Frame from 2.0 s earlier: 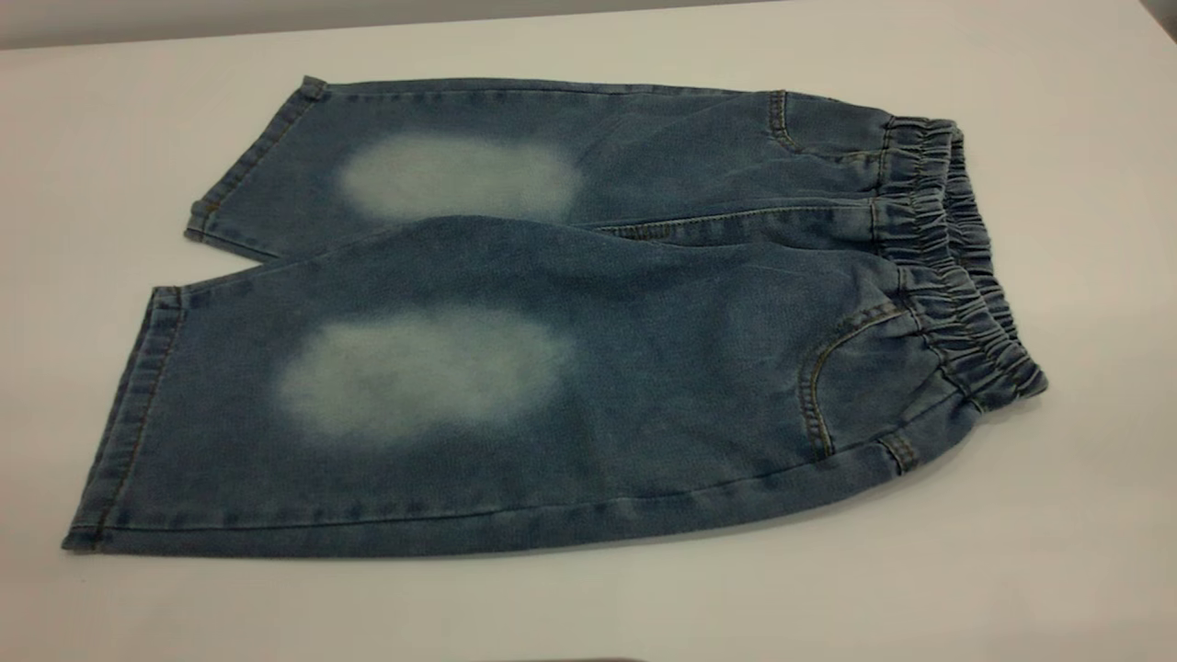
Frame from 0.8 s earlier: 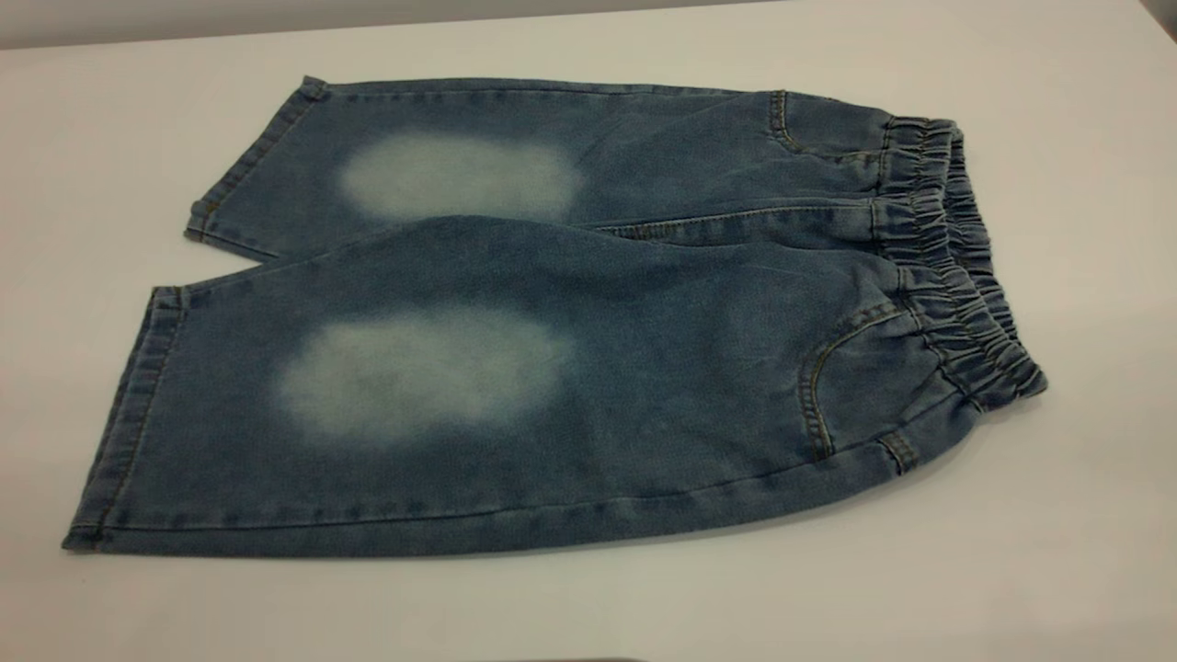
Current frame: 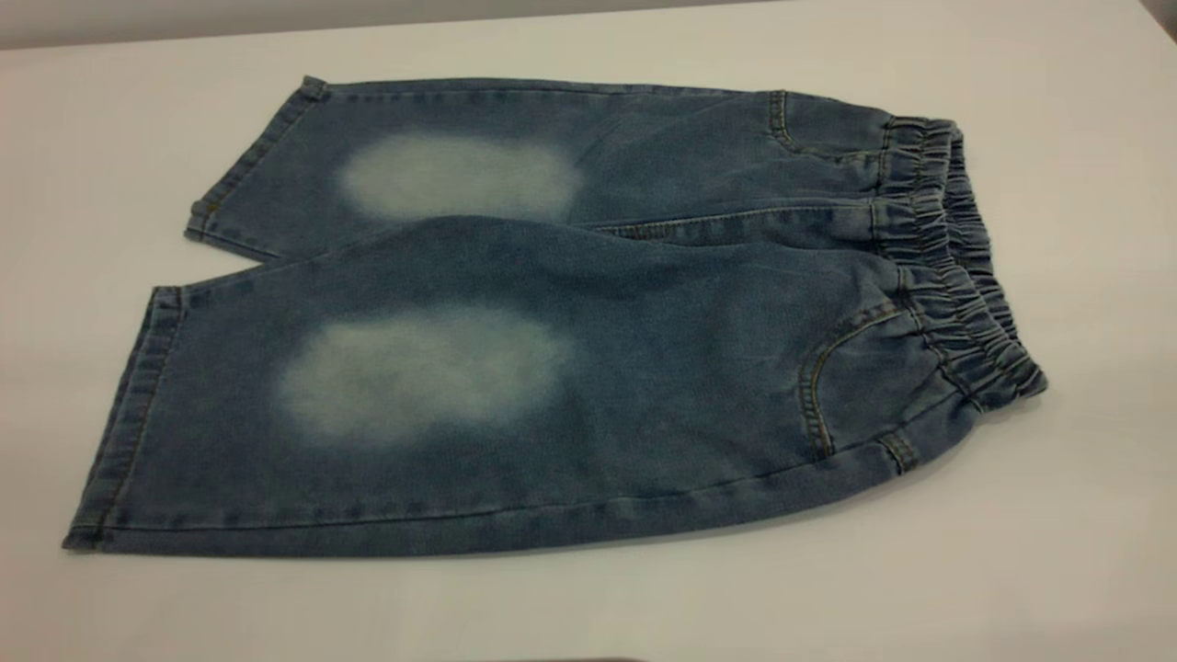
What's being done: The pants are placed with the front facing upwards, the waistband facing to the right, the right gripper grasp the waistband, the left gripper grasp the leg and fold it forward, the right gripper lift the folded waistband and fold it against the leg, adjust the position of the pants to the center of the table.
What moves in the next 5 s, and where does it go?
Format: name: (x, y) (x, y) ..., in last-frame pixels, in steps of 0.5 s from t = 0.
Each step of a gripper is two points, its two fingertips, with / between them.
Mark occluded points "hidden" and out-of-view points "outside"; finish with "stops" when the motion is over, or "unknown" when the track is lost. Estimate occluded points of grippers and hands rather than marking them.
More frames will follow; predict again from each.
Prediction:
blue denim pants: (548, 320) (548, 320) (548, 320) (548, 320) (548, 320) (548, 320) (544, 319) (537, 318) (530, 318) (523, 318) (520, 318)
right gripper: outside outside outside (1048, 322)/(1144, 357) (997, 364)/(1084, 403) (954, 377)/(1034, 416) (933, 365)/(988, 398) (923, 354)/(940, 377) (909, 343)/(917, 365) (893, 332)/(900, 356) (885, 325)/(892, 349)

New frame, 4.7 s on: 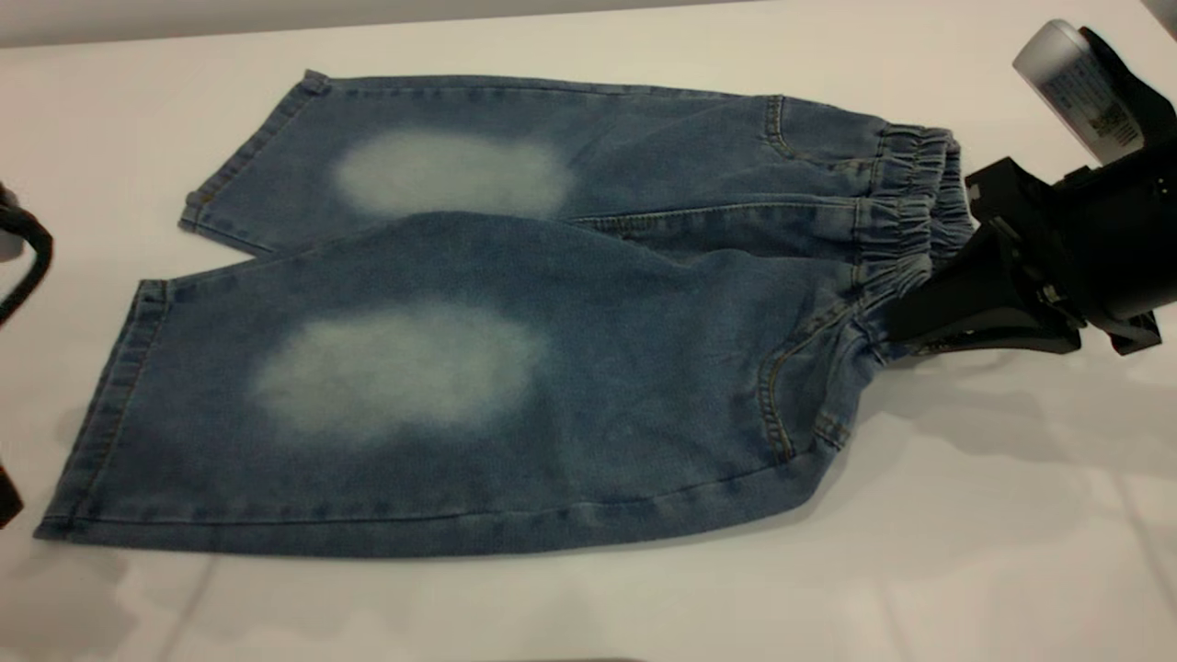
blue denim pants: (520, 318) (520, 318) (520, 318) (520, 318) (501, 324) (477, 342) (491, 334) (560, 257) (631, 227) (693, 209) (711, 229)
left gripper: outside (66, 482)/(4, 467) (107, 526)/(44, 508) (85, 518)/(61, 512) (40, 473)/(29, 479) (7, 438)/(0, 452) outside (6, 105)/(0, 118) (117, 92)/(108, 101) (273, 70)/(260, 74) (354, 76)/(342, 79)
right gripper: (886, 327)/(892, 351) (885, 324)/(892, 348) (883, 320)/(890, 344) (883, 320)/(890, 344) (895, 314)/(905, 340) (919, 306)/(932, 336) (954, 255)/(968, 287) (986, 138)/(996, 168) (1038, 111)/(1049, 137) (1090, 99)/(1103, 121) (1045, 146)/(1057, 171)

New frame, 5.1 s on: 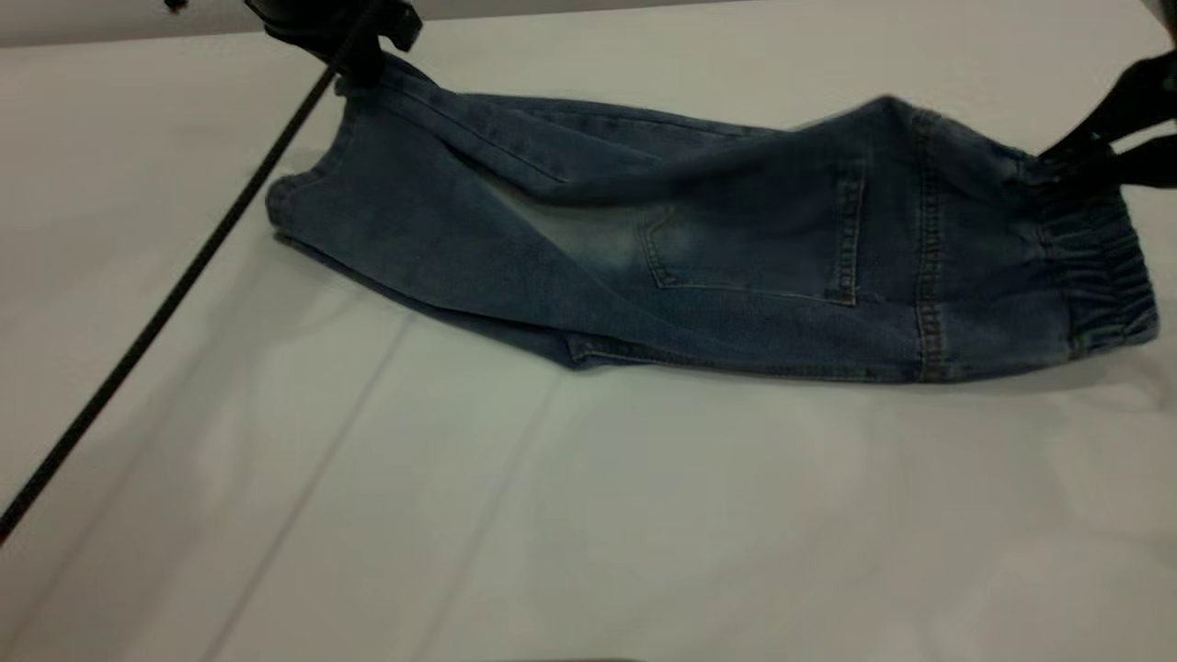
blue denim pants: (713, 237) (710, 241) (710, 241) (710, 241) (710, 241) (710, 241) (710, 241) (708, 239) (634, 208) (645, 193) (682, 184)
left gripper: (371, 79)/(359, 83) (389, 85)/(376, 87) (401, 99)/(386, 96) (396, 126)/(348, 110) (386, 143)/(319, 120) (383, 145)/(316, 121) (383, 145)/(316, 121) (386, 151)/(320, 127) (507, 208)/(442, 175) (540, 206)/(477, 170) (545, 183)/(483, 147)
right gripper: (1030, 165)/(1041, 191) (1022, 209)/(1039, 233) (1015, 193)/(1048, 256) (954, 135)/(1007, 235) (932, 188)/(1008, 300) (974, 256)/(1072, 357) (1029, 298)/(1147, 382) (1041, 309)/(1120, 370) (1011, 184)/(1036, 217) outside outside

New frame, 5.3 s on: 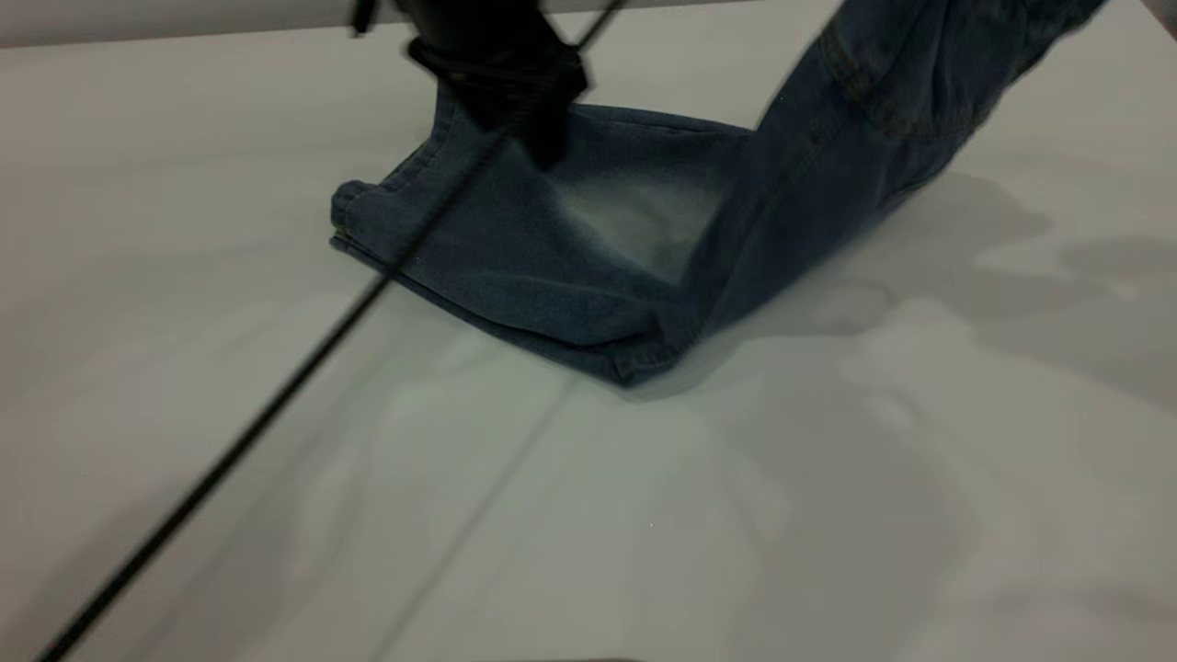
blue denim pants: (706, 178) (687, 159) (706, 161) (698, 172) (675, 187) (643, 204) (623, 223) (618, 233) stops
left gripper: (548, 169)/(487, 132) (511, 254)/(458, 219) (549, 290)/(496, 252) outside outside outside outside outside outside outside outside
right gripper: outside outside outside outside outside outside (451, 76)/(486, 80) (439, 103)/(508, 112) (435, 108)/(535, 132) (453, 143)/(540, 175) (472, 179)/(545, 218)

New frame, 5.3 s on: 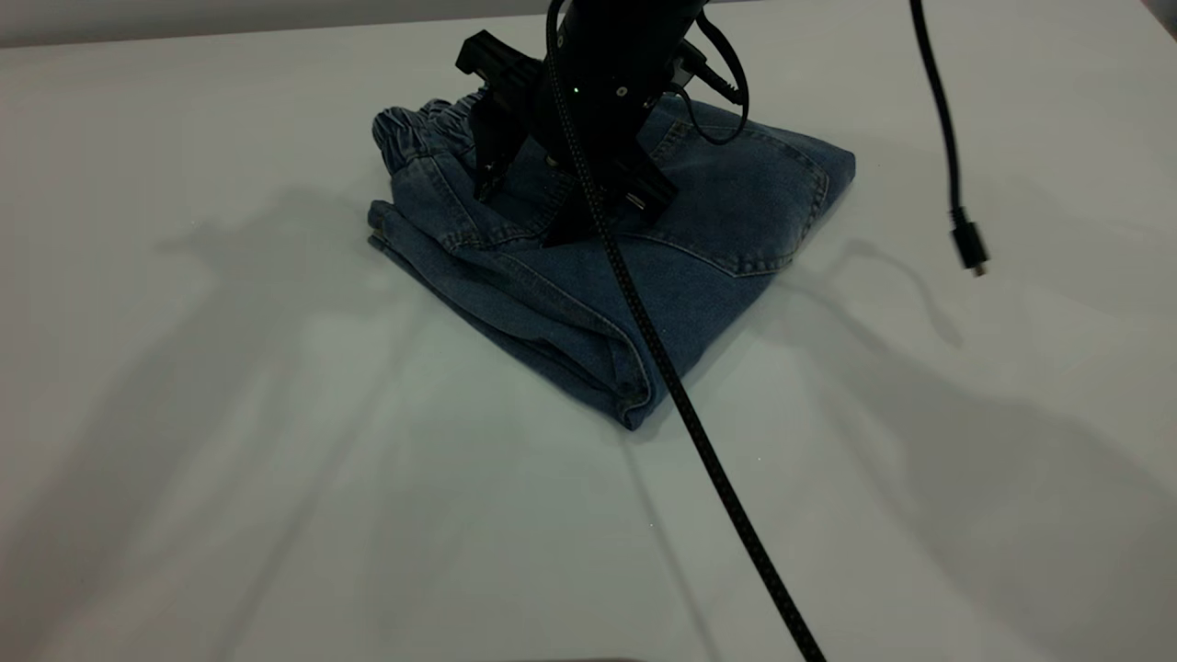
blue denim pants: (611, 235) (607, 265) (603, 294) (588, 322) stops
right gripper: (482, 199)/(548, 243) (477, 277)/(555, 291) (473, 355)/(563, 338) (487, 426)/(565, 375) (478, 384)/(561, 336) outside outside outside outside outside outside

